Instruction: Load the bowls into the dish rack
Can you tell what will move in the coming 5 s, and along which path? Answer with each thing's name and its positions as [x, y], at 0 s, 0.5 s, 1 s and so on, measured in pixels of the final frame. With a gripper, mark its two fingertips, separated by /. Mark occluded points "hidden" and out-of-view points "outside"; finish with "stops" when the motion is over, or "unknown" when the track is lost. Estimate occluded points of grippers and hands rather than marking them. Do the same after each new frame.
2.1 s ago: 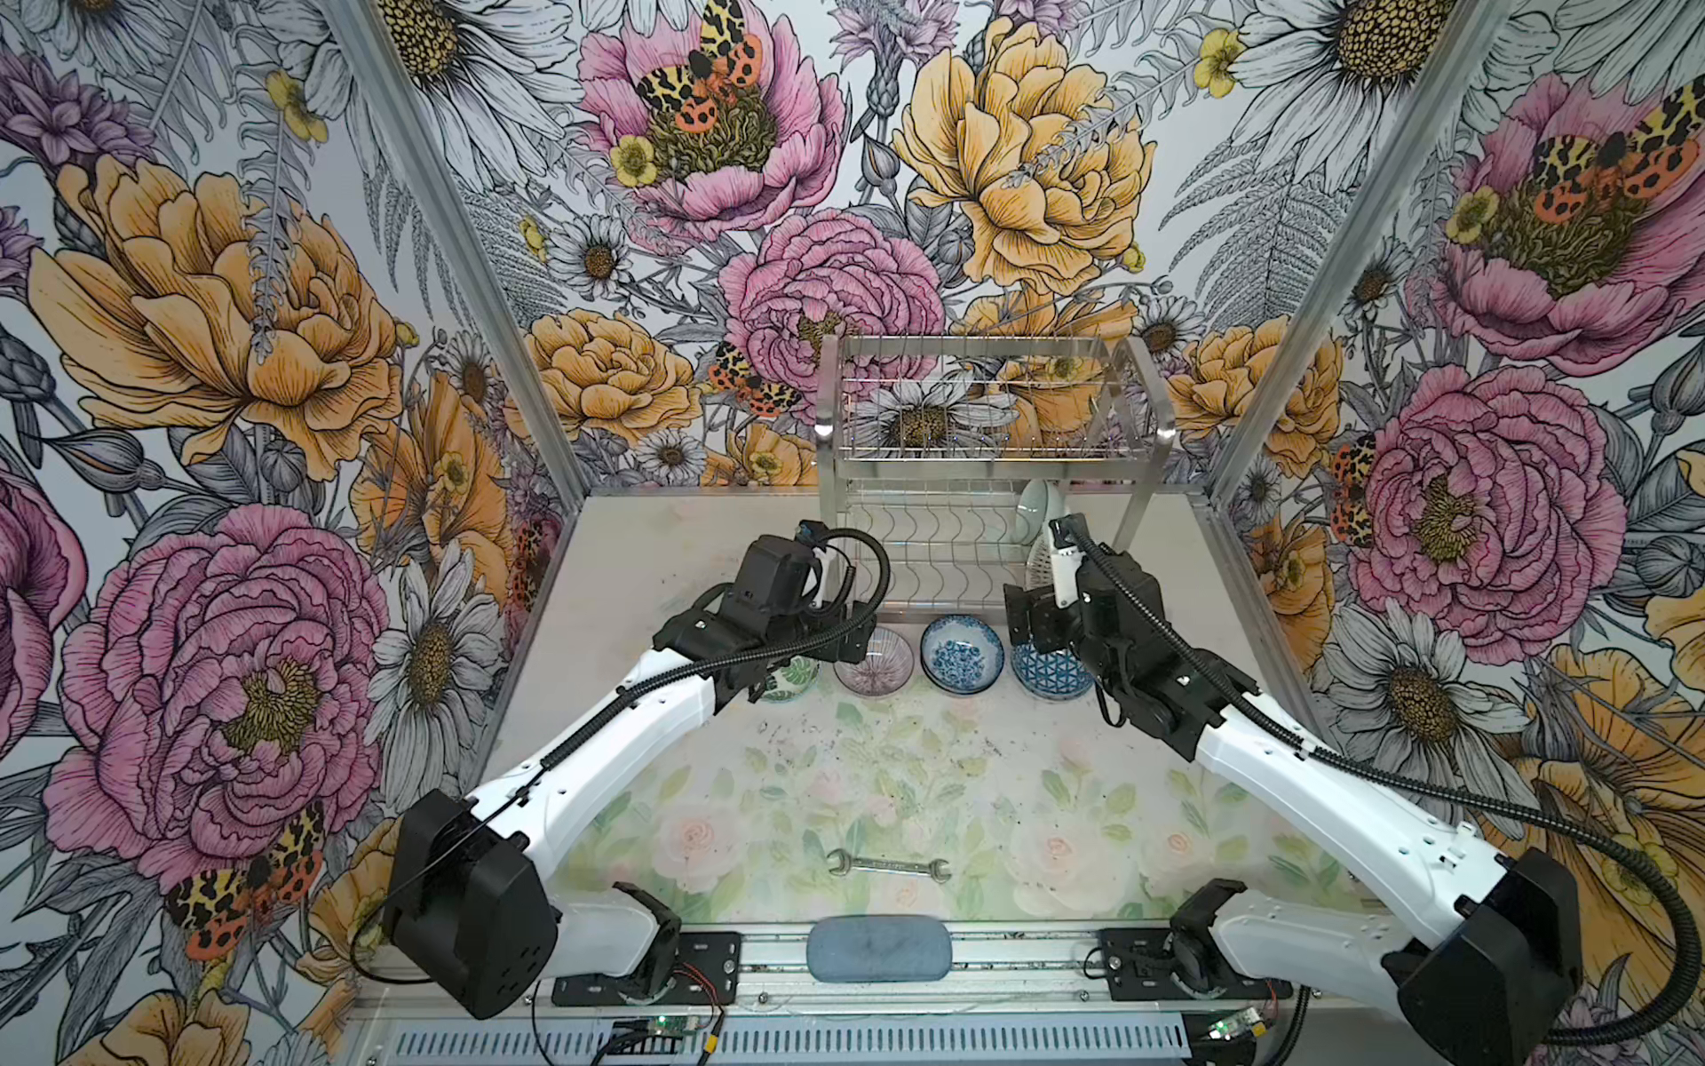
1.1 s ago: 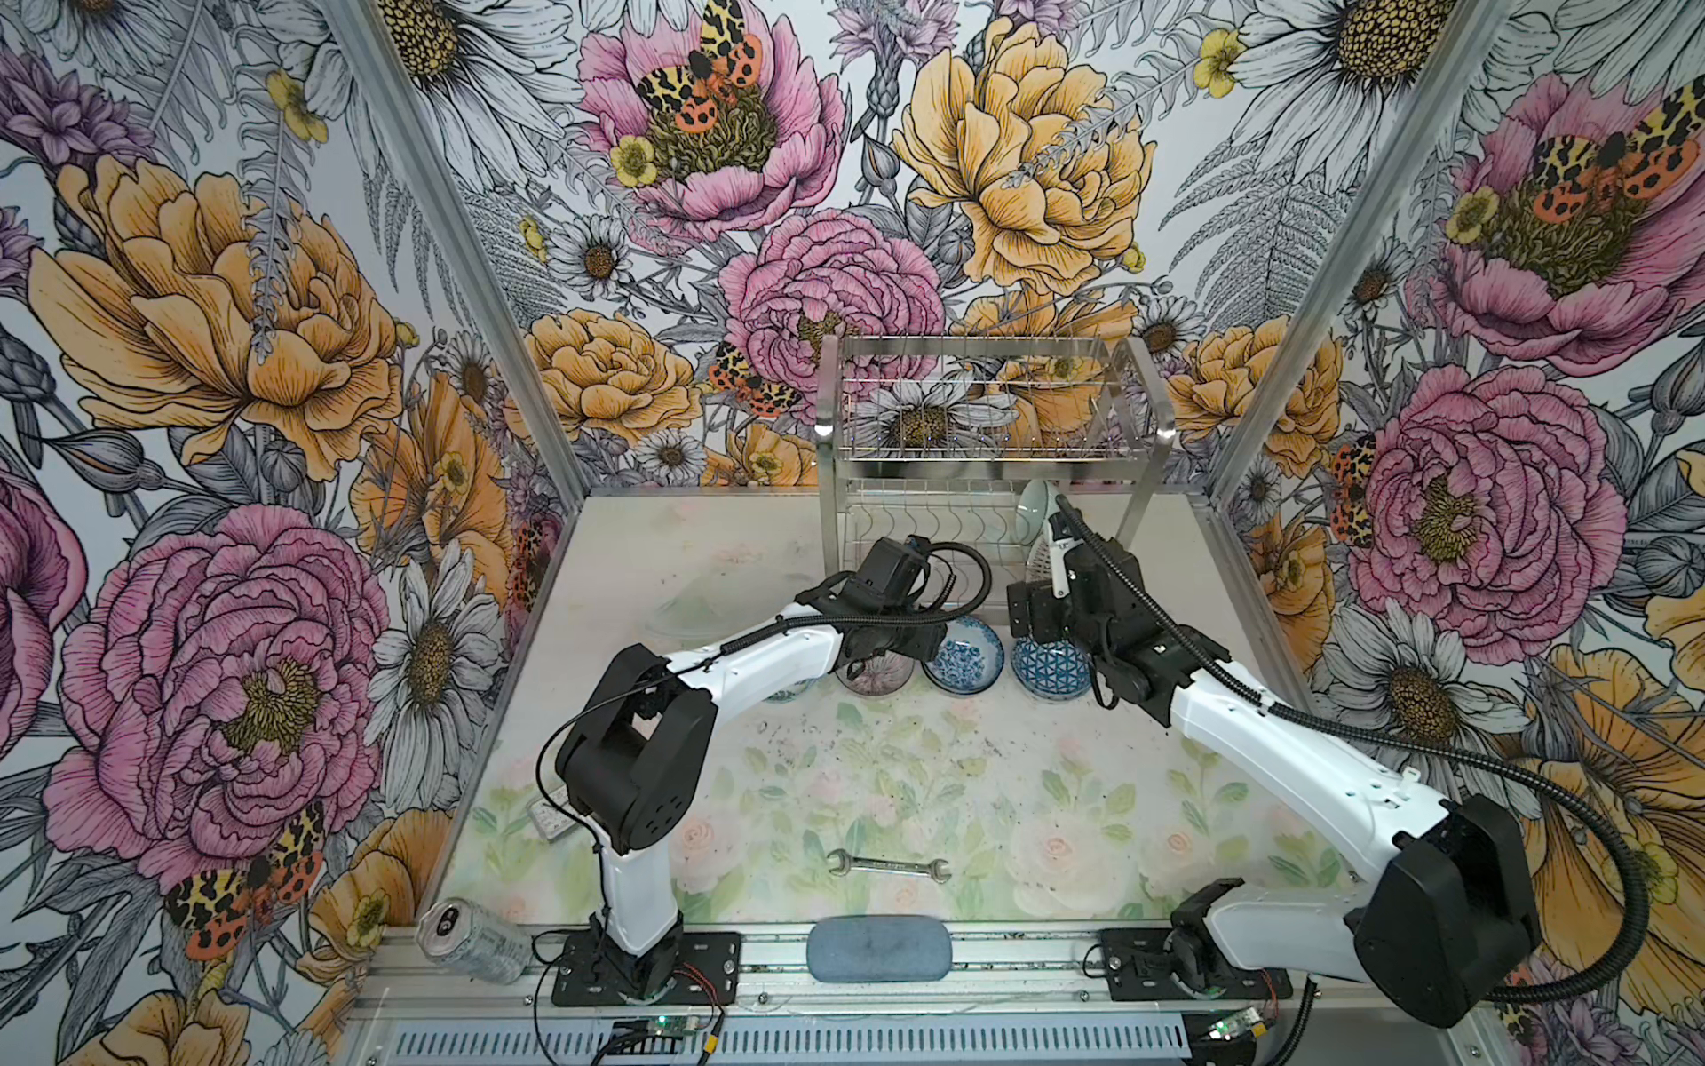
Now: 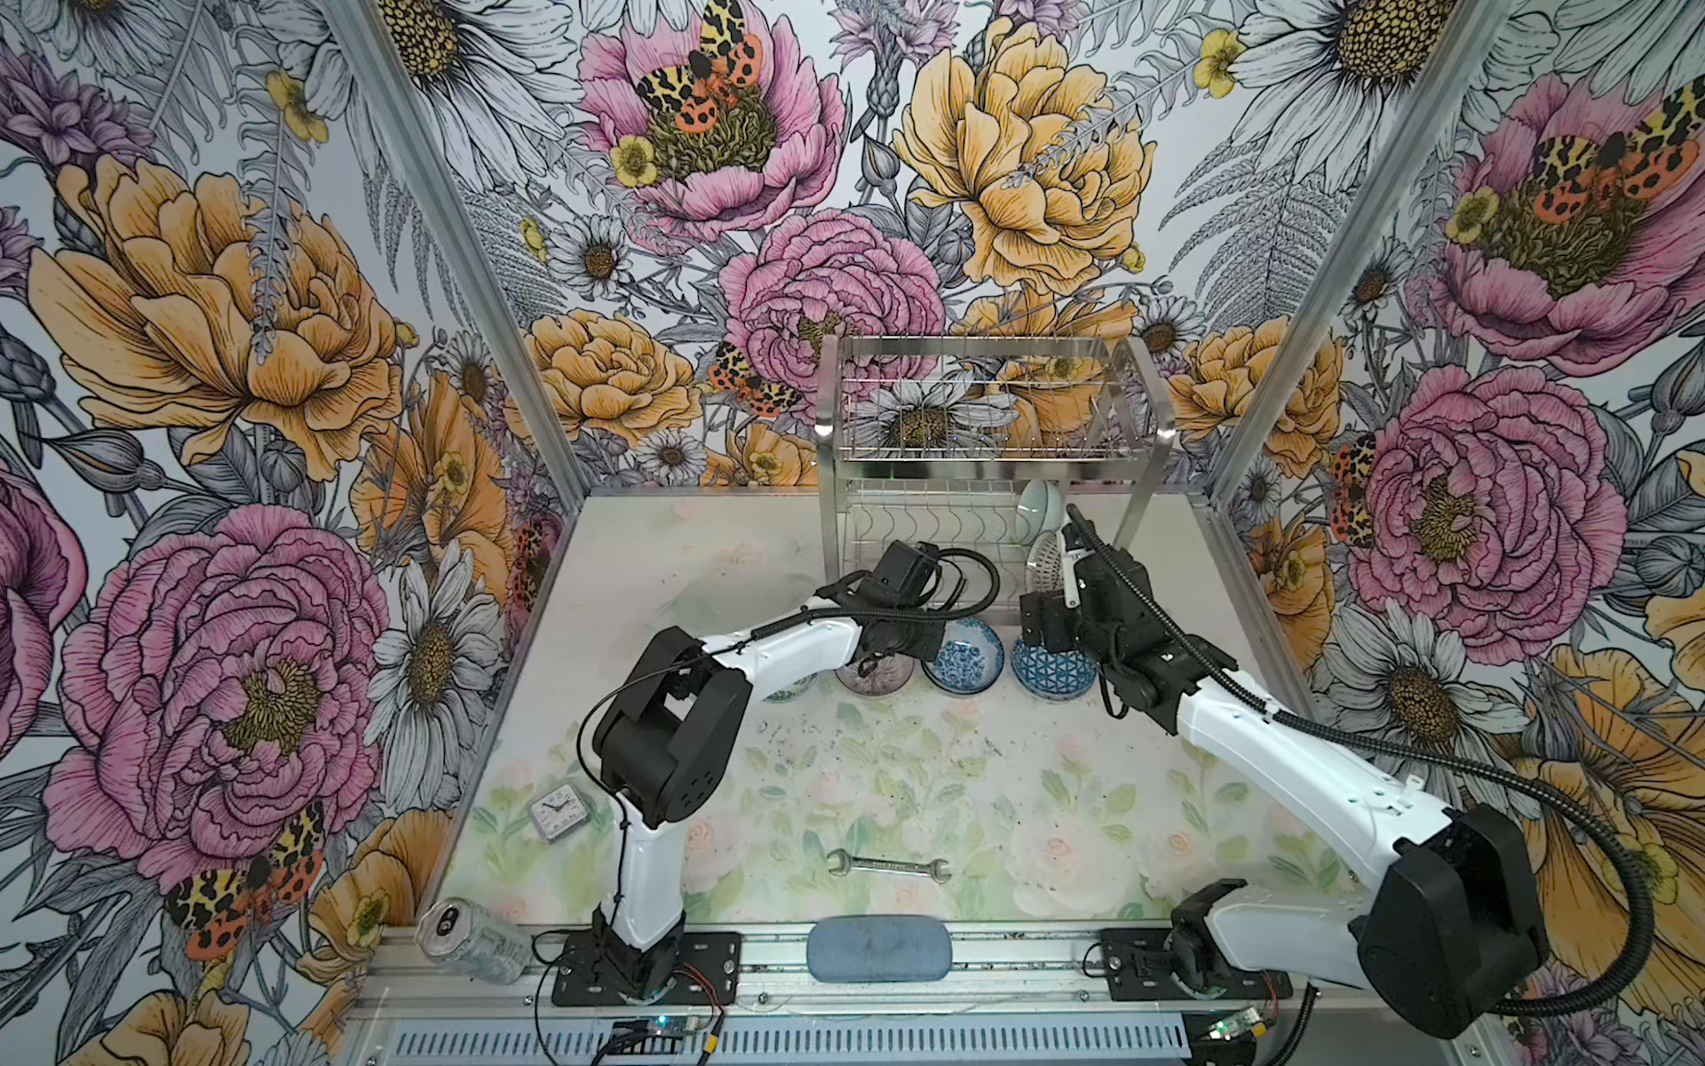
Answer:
blue and white floral bowl: [962, 653] [962, 653] [963, 649] [971, 620] [985, 580] [991, 574] [990, 569] [988, 565] hidden hidden hidden
left gripper: [930, 658]/[938, 642] [930, 658]/[936, 644] [931, 654]/[936, 641] [938, 631]/[943, 618] [948, 598]/[953, 585] [929, 590]/[936, 574] [875, 587]/[885, 563] [821, 584]/[834, 552] [804, 605]/[817, 573] stops
right gripper: [1026, 640]/[1023, 597] [1028, 640]/[1025, 599] [1027, 641]/[1024, 601] [1019, 640]/[1014, 600] [1008, 628]/[1001, 594] [1005, 610]/[999, 585] [1006, 597]/[1001, 577] [1007, 584]/[1002, 568] [1024, 556]/[1018, 540] [1016, 524]/[1010, 508] [1023, 514]/[1018, 498]

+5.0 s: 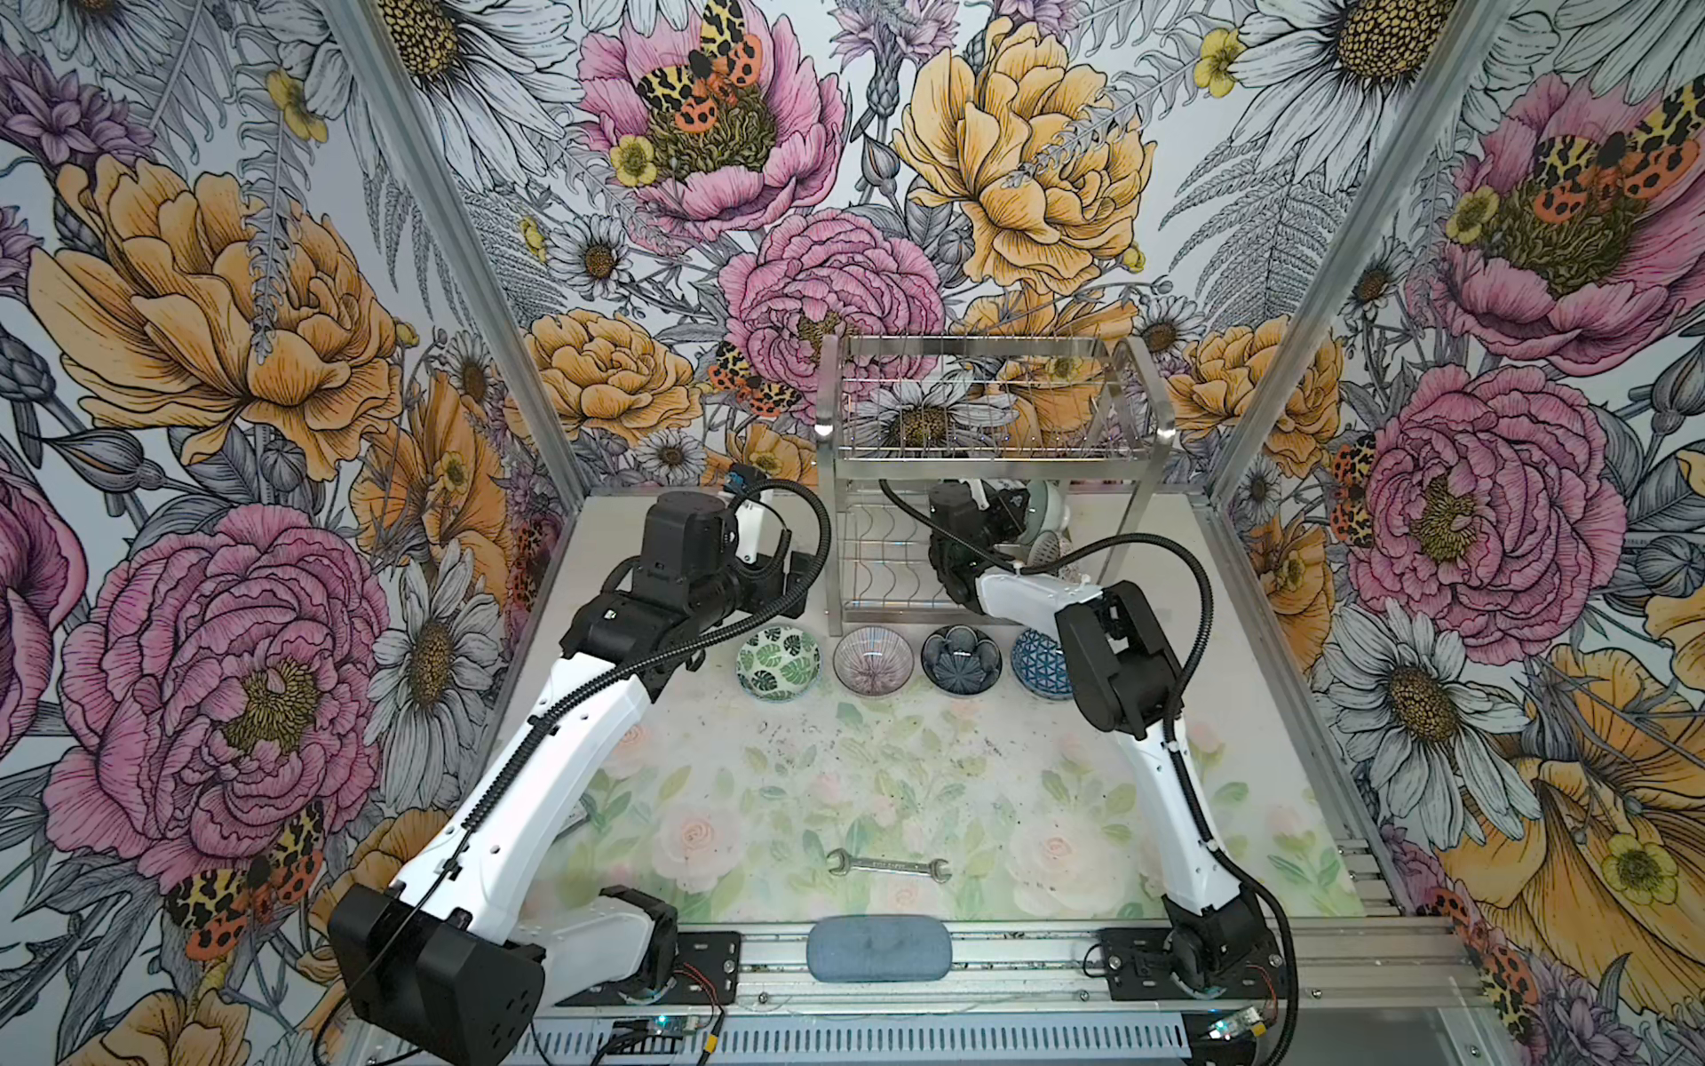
left gripper: [799, 605]/[813, 570] [797, 605]/[810, 570] [797, 605]/[810, 570] [797, 605]/[810, 570] [797, 605]/[810, 570] [844, 628]/[857, 592] [941, 655]/[954, 623] [1000, 656]/[1013, 632] [1017, 656]/[1028, 634] stops
right gripper: [1023, 514]/[1018, 498] [1021, 514]/[1016, 498] [1025, 518]/[1018, 497] [1027, 523]/[1013, 494] [983, 575]/[964, 543] [1016, 602]/[1008, 564] [1056, 608]/[1053, 564] [1064, 611]/[1062, 567] [1072, 617]/[1069, 574] stops

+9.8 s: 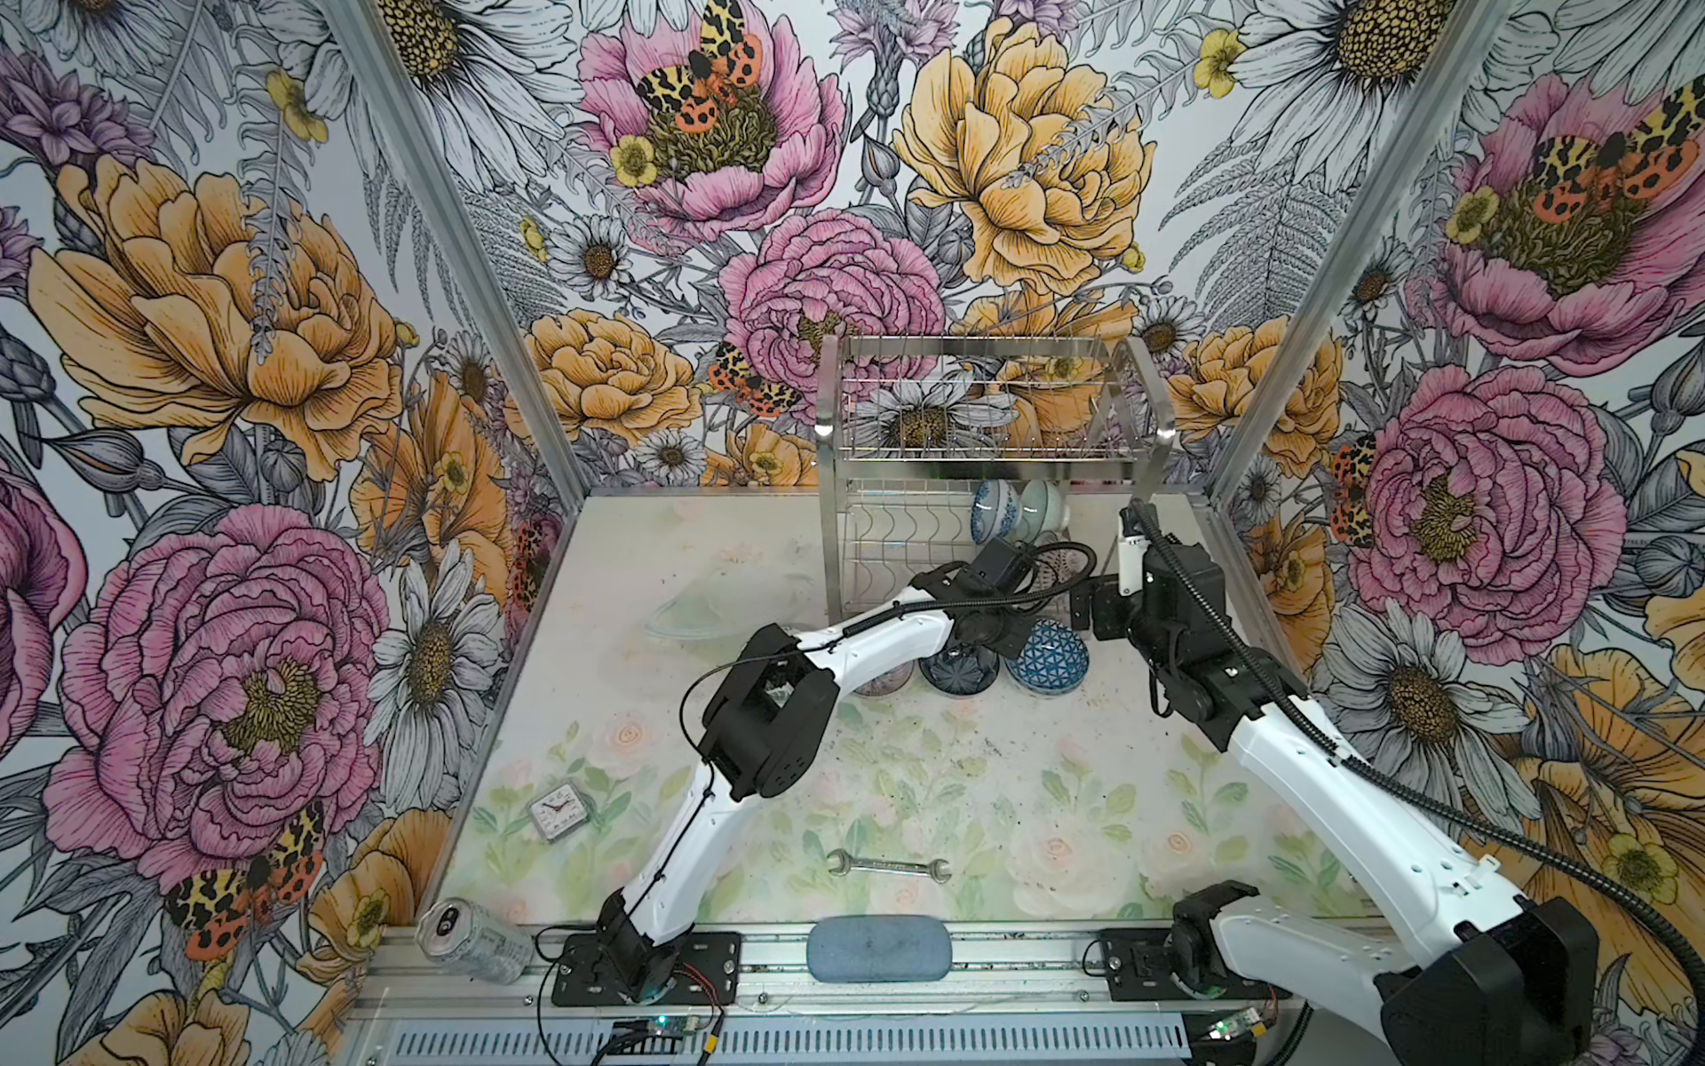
blue triangle-patterned bowl: [1047, 656] [1047, 656] [1045, 656] [1042, 656] [1042, 656] [1042, 656] [1042, 656] [1042, 656] [1033, 643] [1019, 623] [1005, 603]
left gripper: [1012, 658]/[1023, 645] [1015, 656]/[1023, 642] [1014, 655]/[1023, 640] [1012, 653]/[1023, 637] [1012, 650]/[1026, 634] [1012, 650]/[1026, 634] [1012, 652]/[1025, 637] [1012, 655]/[1023, 641] [1002, 644]/[1012, 632] [985, 626]/[995, 614] [969, 607]/[977, 596]

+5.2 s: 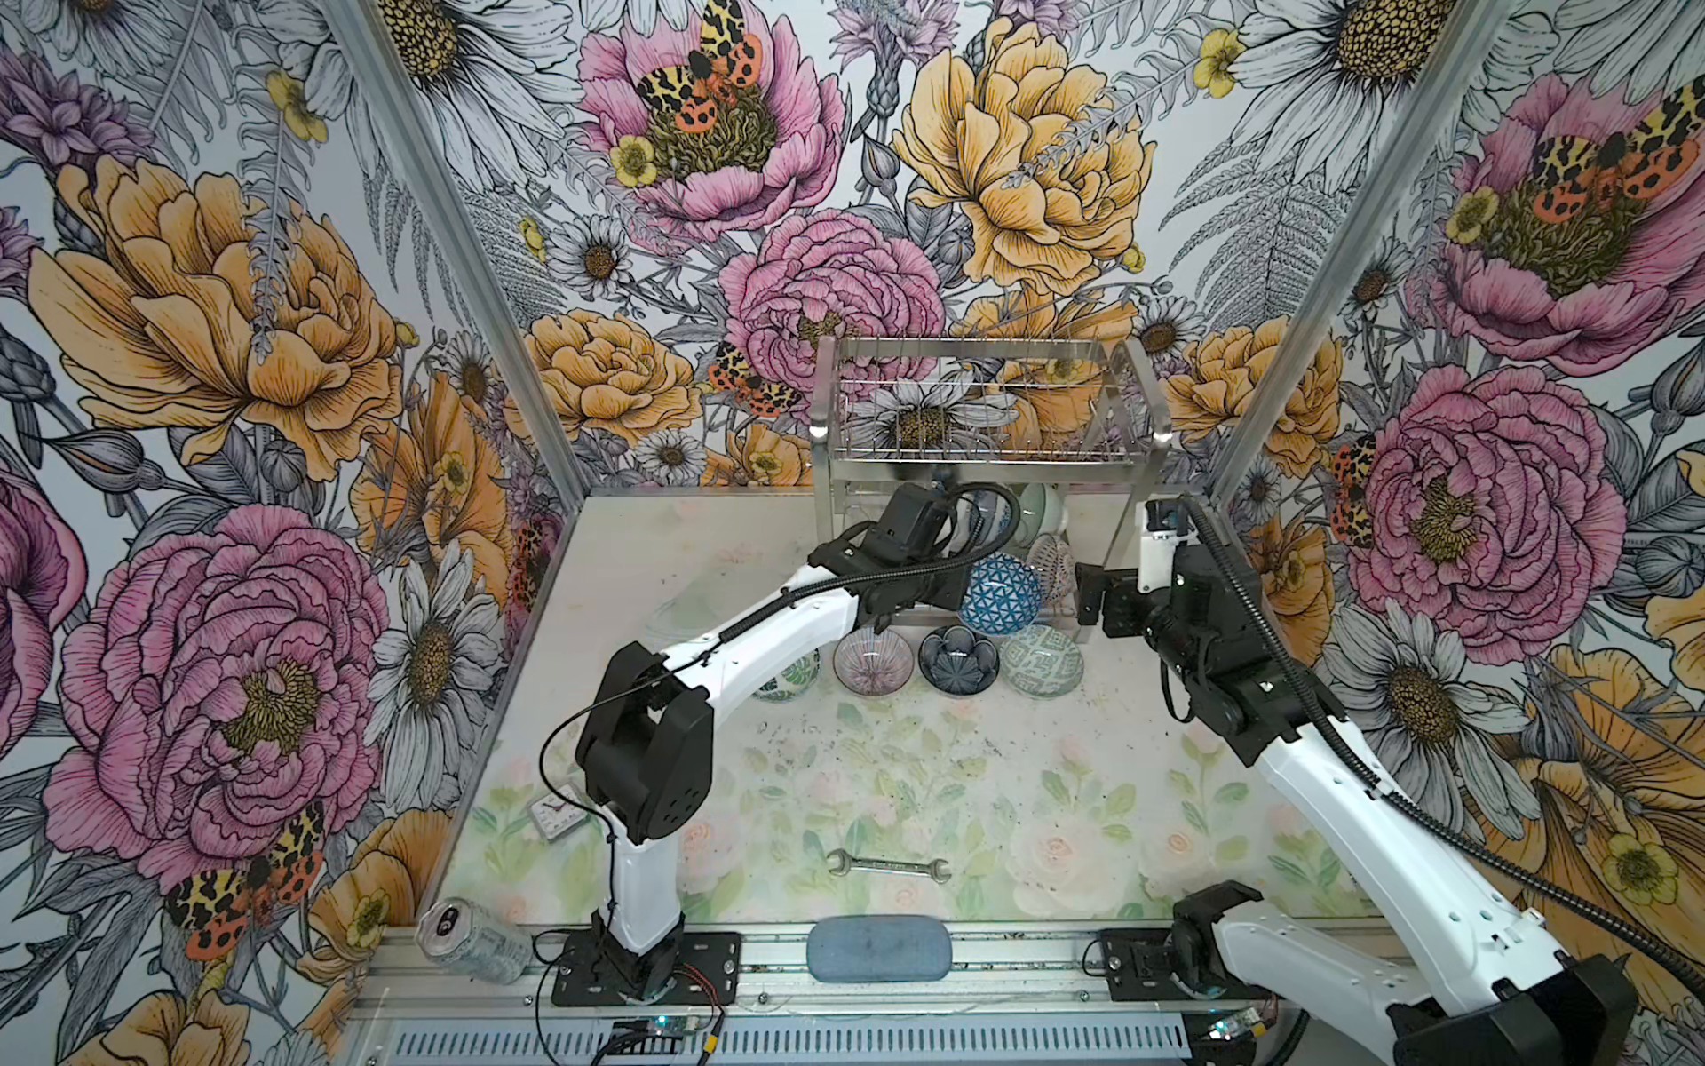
blue triangle-patterned bowl: [999, 594] [975, 569] [972, 569] [977, 572] [996, 575] hidden hidden hidden hidden [1004, 554] hidden
left gripper: [962, 600]/[970, 589] [935, 583]/[943, 570] [930, 583]/[938, 569] [921, 585]/[933, 557] [844, 581]/[859, 541] [793, 604]/[806, 564] [784, 606]/[798, 566] [779, 603]/[792, 563] [774, 601]/[787, 561] [769, 606]/[782, 566] [766, 637]/[776, 600]
right gripper: [1082, 621]/[1079, 568] [1023, 626]/[1013, 580] [1001, 612]/[991, 575] [1004, 600]/[998, 576] [1019, 593]/[1017, 577] [1028, 577]/[1021, 561] [1026, 567]/[1018, 551] [1023, 565]/[1015, 548] [1020, 565]/[1012, 547] [1013, 570]/[1004, 550] [989, 597]/[976, 570]

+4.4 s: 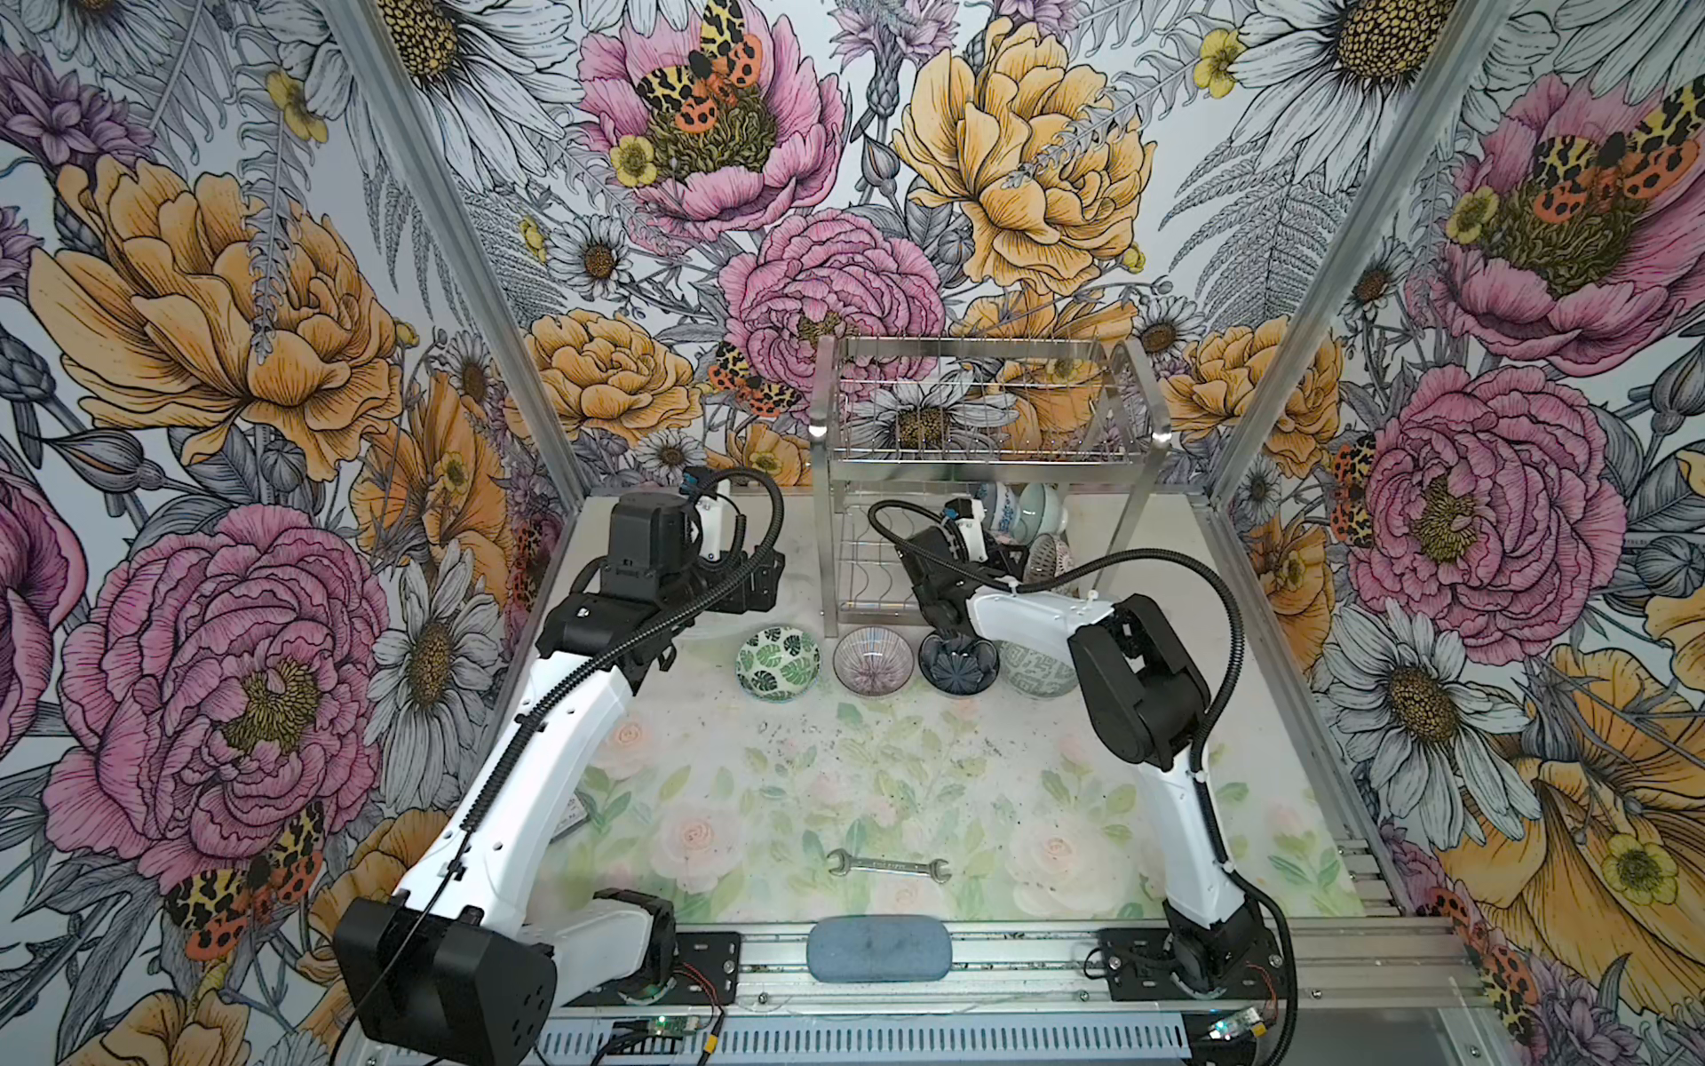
green leaf-patterned bowl: [778, 661] [778, 661] [778, 661] [778, 661] [778, 661] [777, 659] [797, 640] [850, 602] [876, 596] [903, 589] [935, 578]
left gripper: [770, 600]/[783, 560] [767, 630]/[777, 593] [764, 661]/[771, 627] [762, 683]/[767, 653] [758, 687]/[764, 664] [750, 682]/[758, 667] [767, 664]/[775, 650] [815, 632]/[823, 618] [838, 619]/[846, 598] [862, 607]/[870, 578] [823, 597]/[833, 559]
right gripper: [1018, 565]/[1010, 546] [994, 592]/[982, 566] [971, 618]/[954, 585] [956, 635]/[939, 597] [959, 638]/[943, 597] [962, 640]/[946, 597] [956, 636]/[940, 593] [938, 624]/[919, 578] [940, 613]/[927, 578] [942, 601]/[935, 578] [959, 591]/[954, 574]

